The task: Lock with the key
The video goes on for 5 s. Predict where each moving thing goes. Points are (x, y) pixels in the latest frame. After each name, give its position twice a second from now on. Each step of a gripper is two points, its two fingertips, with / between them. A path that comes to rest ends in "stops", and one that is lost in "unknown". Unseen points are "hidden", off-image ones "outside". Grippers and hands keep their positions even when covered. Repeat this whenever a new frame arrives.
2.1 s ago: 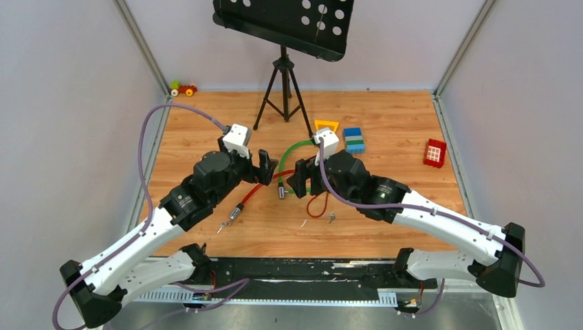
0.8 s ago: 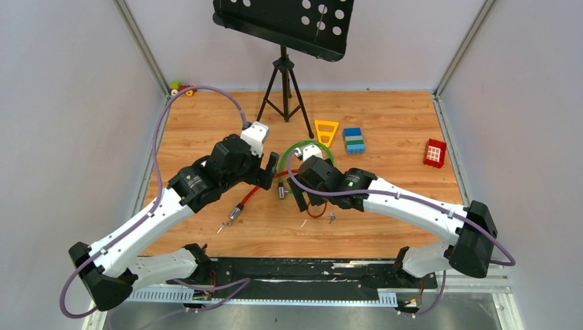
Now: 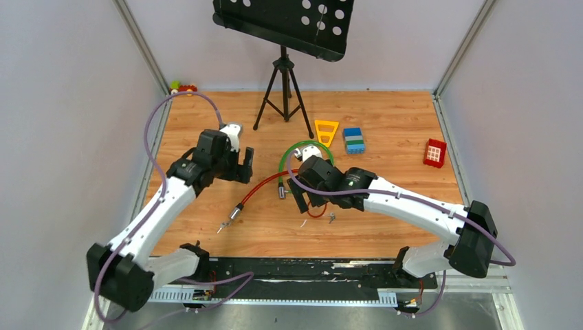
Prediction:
red cable lock: (271, 181) (271, 181) (271, 181) (276, 175) (285, 171) (296, 169) (309, 169) (322, 165) (332, 161) stops
silver lock keys: (222, 226) (222, 226) (222, 226) (236, 224) (246, 221) (254, 221) (263, 226) (276, 226) (287, 215) stops
robot's left gripper: (228, 169)/(252, 174) (240, 190)/(259, 194) (240, 192)/(259, 195) (254, 189)/(254, 189) (261, 190)/(261, 190) (275, 184)/(275, 184) (280, 187)/(280, 187) (278, 183)/(288, 197) (283, 184)/(292, 202) (289, 189)/(298, 206) (295, 196)/(300, 204)
robot's right gripper: (300, 202)/(323, 190) (300, 202)/(323, 190) (300, 203)/(323, 190) (300, 202)/(323, 189) (304, 192)/(328, 183) (288, 169)/(306, 175) (278, 168)/(281, 170) (291, 158)/(294, 159) (304, 154)/(307, 155) stops

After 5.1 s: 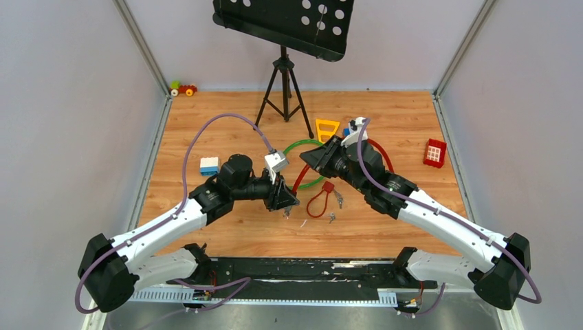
red cable lock: (335, 160) (335, 158) (332, 155) (324, 157) (320, 168) (317, 166) (317, 162) (321, 148) (325, 130) (311, 134) (297, 144)
silver lock keys: (287, 212) (289, 208) (289, 204) (284, 200) (278, 196) hidden hidden hidden (281, 188) hidden hidden
robot's left gripper: (297, 199)/(298, 201) (296, 194)/(297, 197) (298, 188)/(300, 192) (295, 181)/(296, 186) (289, 178)/(291, 184) (285, 170)/(286, 176) (284, 169)/(285, 175) (286, 173)/(287, 180) (296, 165)/(298, 170) (295, 168)/(297, 173) (295, 173)/(297, 179)
robot's right gripper: (302, 155)/(304, 156) (304, 155)/(307, 155) (305, 151)/(314, 152) (310, 150)/(321, 148) (328, 167)/(336, 160) (316, 177)/(322, 166) (311, 173)/(317, 158) (296, 142)/(300, 136) (273, 139)/(275, 138) (258, 150)/(261, 148) (258, 157)/(272, 150)

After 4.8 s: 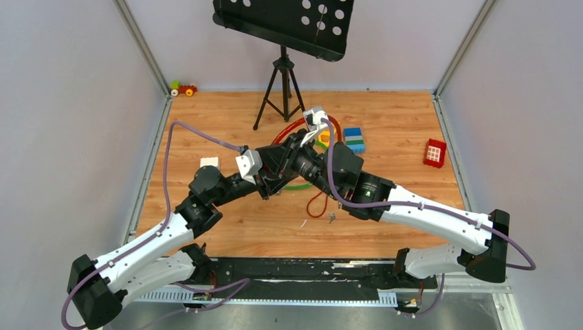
red cable lock: (302, 139) (288, 153) (215, 128) (193, 143) (195, 144) (185, 159) (190, 168) stops
silver lock keys: hidden (275, 198) (262, 170) (256, 190) (256, 199) (257, 208) (259, 198) stops
robot's left gripper: (295, 168)/(298, 174) (285, 166)/(287, 171) (263, 140)/(262, 147) (259, 168)/(256, 177) (257, 189)/(251, 200) (252, 200)/(247, 211) (254, 186)/(252, 197) stops
robot's right gripper: (256, 151)/(259, 150) (294, 163)/(310, 149) (299, 197)/(306, 175) (292, 211)/(297, 181) (269, 208)/(274, 186) (259, 216)/(266, 192) (260, 212)/(271, 181) (245, 207)/(251, 185) (249, 192)/(253, 184) (249, 200)/(257, 182) (249, 198)/(256, 186)

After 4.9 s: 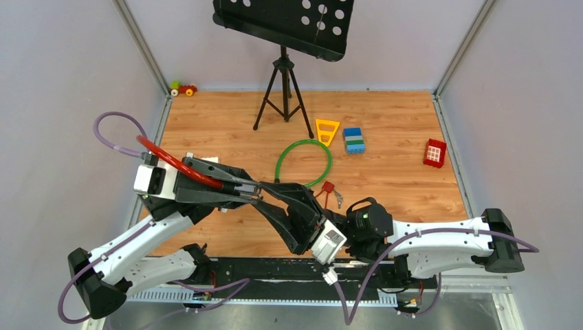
red cable lock: (190, 170) (191, 169) (195, 166) (199, 162) (202, 161) (204, 160) (205, 159) (203, 155) (197, 157) (202, 161) (203, 162)
silver lock keys: (259, 195) (258, 194) (262, 195) (269, 196) (273, 201) (277, 203) (279, 200) (277, 197) hidden (275, 191) (269, 197)
robot's left gripper: (256, 187)/(254, 198) (257, 188)/(254, 199) (257, 191)/(254, 201) (264, 187)/(260, 198) (270, 189)/(266, 199) (271, 190)/(267, 200) (273, 191)/(269, 201) (270, 178)/(268, 189) (269, 177)/(266, 188) (272, 185)/(269, 195) (273, 189)/(269, 200)
robot's right gripper: (250, 200)/(257, 186) (250, 193)/(252, 189) (250, 197)/(251, 194) (255, 191)/(255, 188) (259, 193)/(259, 190) (261, 193)/(260, 191) (263, 192)/(261, 190) (258, 182)/(258, 179) (256, 177)/(258, 175) (273, 189)/(285, 163) (276, 194)/(275, 174)

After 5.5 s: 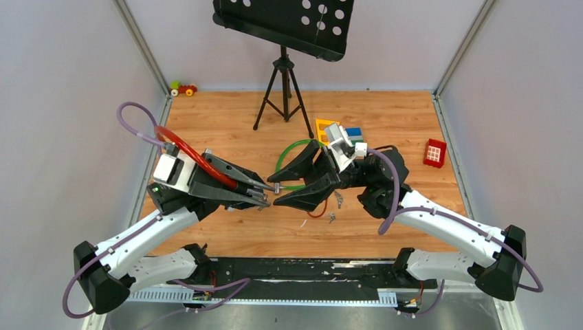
red cable lock: (204, 163) (203, 163) (203, 163) (203, 163) (202, 164) (198, 167) (191, 171) (198, 166) (234, 161) (271, 157) (292, 153)
robot's left gripper: (270, 192)/(266, 202) (269, 193)/(265, 203) (269, 193)/(265, 203) (269, 193)/(265, 203) (269, 193)/(266, 203) (265, 195)/(262, 206) (262, 194)/(258, 205) (268, 189)/(265, 199) (295, 170)/(295, 178) (301, 190)/(301, 196) (298, 196)/(298, 203)
robot's right gripper: (273, 199)/(268, 179) (264, 195)/(258, 175) (265, 198)/(258, 182) (264, 200)/(257, 186) (259, 199)/(257, 196) (258, 196)/(257, 194) (252, 194)/(252, 192) (257, 194)/(261, 181) (307, 183)/(317, 165) (291, 166)/(302, 151) (284, 162)/(289, 151)

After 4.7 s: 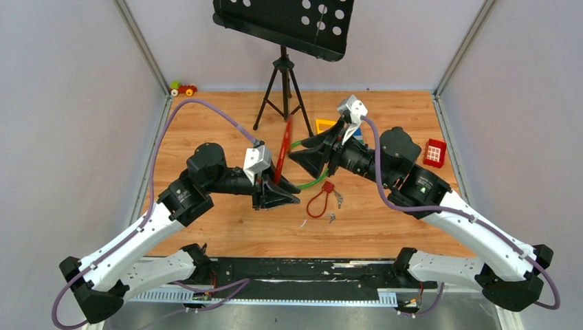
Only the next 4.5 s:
red cable lock: (283, 155) (290, 155) (286, 153) (293, 146) (294, 146) (284, 150) (275, 153) (268, 157) (268, 155) (288, 146)
silver lock keys: hidden hidden (277, 207) (281, 202) (286, 203) (287, 212) (289, 221) (289, 227) (287, 228) (285, 216)
robot's left gripper: (300, 194)/(300, 200) (298, 196)/(298, 202) (296, 197)/(296, 203) (275, 174)/(280, 211) (286, 181)/(286, 216) (293, 195)/(287, 225) (300, 204)/(292, 225) (299, 207)/(290, 227) (297, 217)/(297, 217) (295, 203)/(295, 205)
robot's right gripper: (290, 155)/(299, 144) (281, 161)/(286, 152) (276, 158)/(276, 157) (287, 149)/(288, 148) (289, 169)/(289, 166) (297, 196)/(296, 192) (297, 197)/(295, 193) (297, 201)/(295, 197) (293, 200)/(291, 196) (295, 175)/(295, 171)

